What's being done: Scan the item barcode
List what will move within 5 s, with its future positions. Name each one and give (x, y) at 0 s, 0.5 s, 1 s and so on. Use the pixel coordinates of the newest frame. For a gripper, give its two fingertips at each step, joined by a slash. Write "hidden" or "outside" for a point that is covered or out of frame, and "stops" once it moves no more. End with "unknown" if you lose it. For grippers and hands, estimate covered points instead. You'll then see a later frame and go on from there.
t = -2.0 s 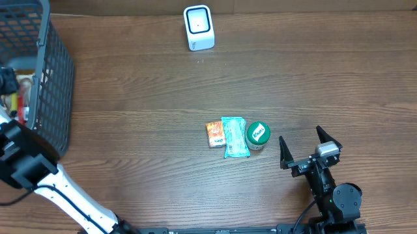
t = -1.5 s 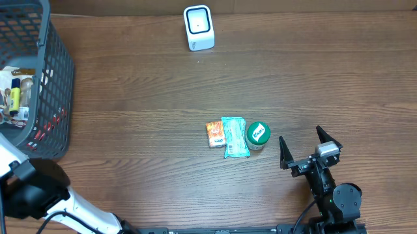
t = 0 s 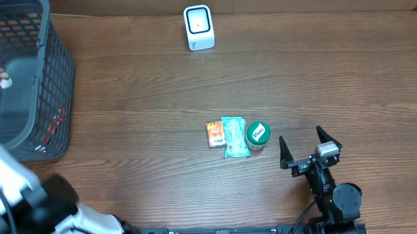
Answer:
beige and brown snack pouch: (2, 78) (57, 54) (150, 99) (188, 127) (185, 129) stops
yellow highlighter: hidden (30, 34) hidden hidden (181, 128) stops
robot's left gripper: outside (57, 60)/(59, 59) (155, 97)/(157, 97) (183, 127)/(185, 126) (179, 133)/(187, 131) (171, 125)/(195, 122) (47, 20)/(92, 14) outside outside/(10, 112) (7, 131)/(25, 112) (7, 114)/(36, 109)

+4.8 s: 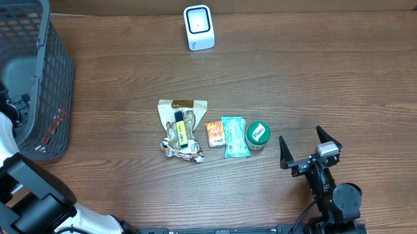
red stick sachet: (52, 130) (52, 130) (52, 130) (41, 126) (36, 125) (36, 124) (21, 108) (24, 91) (44, 96) stops
robot's left gripper: (5, 122)/(31, 110) (15, 109)/(37, 112) (37, 124)/(54, 130) (39, 124)/(39, 124) (12, 106)/(23, 105) (26, 129)/(40, 125) (27, 104)/(27, 104) outside outside (15, 87)/(27, 74) (43, 100)/(46, 97)

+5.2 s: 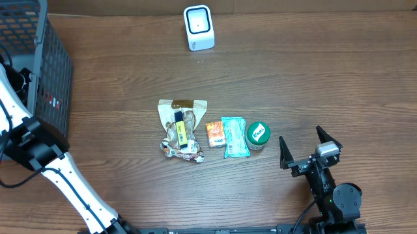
red stick sachet: (44, 96) (44, 93) (44, 93) (44, 93) (44, 93) (44, 93) (44, 94) (43, 99) (42, 104) (20, 99) (38, 115)
robot's left gripper: (43, 103)/(46, 99) (29, 85)/(35, 76) outside/(12, 63) outside/(19, 78) outside/(7, 72) (6, 117)/(26, 89) (25, 110)/(43, 88) (34, 113)/(51, 93) (47, 105)/(47, 105) (10, 99)/(10, 99) outside

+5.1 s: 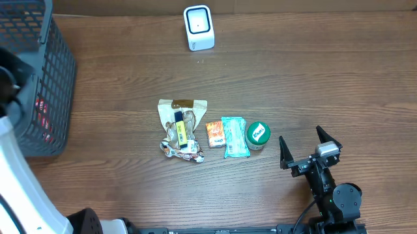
red stick sachet: (44, 120) (44, 120) (44, 120) (46, 117) (46, 116) (47, 113) (47, 110) (38, 106) (21, 89) (29, 96) (54, 127)
robot's left gripper: (12, 77)/(12, 77) outside/(6, 55) outside/(13, 75) (41, 128)/(59, 115) (58, 120)/(58, 120) (42, 109)/(42, 109) (42, 128)/(55, 110) (58, 121)/(58, 121) (41, 102)/(41, 102) outside (5, 46)/(17, 34)

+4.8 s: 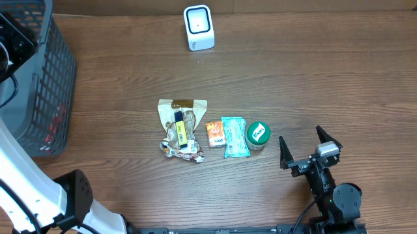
red stick sachet: (54, 127) (54, 127) (54, 127) (54, 127) (47, 125) (40, 123) (44, 118) (35, 101) (17, 57) (4, 34) (20, 27)
robot's left gripper: (25, 35)/(25, 35) outside/(2, 34) outside/(12, 73) (36, 138)/(58, 121) (46, 128)/(46, 128) (35, 129)/(41, 120) (44, 115)/(44, 115) (37, 105)/(37, 105) (15, 52)/(15, 52) outside outside

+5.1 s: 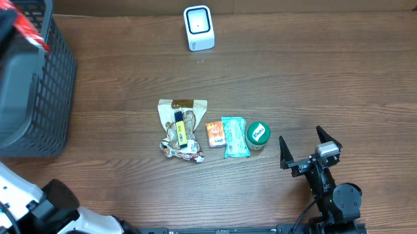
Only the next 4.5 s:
red stick sachet: (25, 26) (140, 98) (137, 122) (136, 127) stops
robot's left gripper: (12, 13)/(12, 13) (132, 90)/(137, 88) (148, 125)/(157, 123) (119, 111)/(147, 102) (100, 112)/(131, 99) stops
robot's right gripper: (281, 139)/(315, 127) (281, 139)/(315, 127) (281, 139)/(315, 127) (281, 139)/(315, 127) (281, 139)/(315, 127) (281, 139)/(315, 127) (281, 139)/(315, 127) (281, 139)/(315, 127) (280, 139)/(314, 127) (297, 146)/(338, 127)

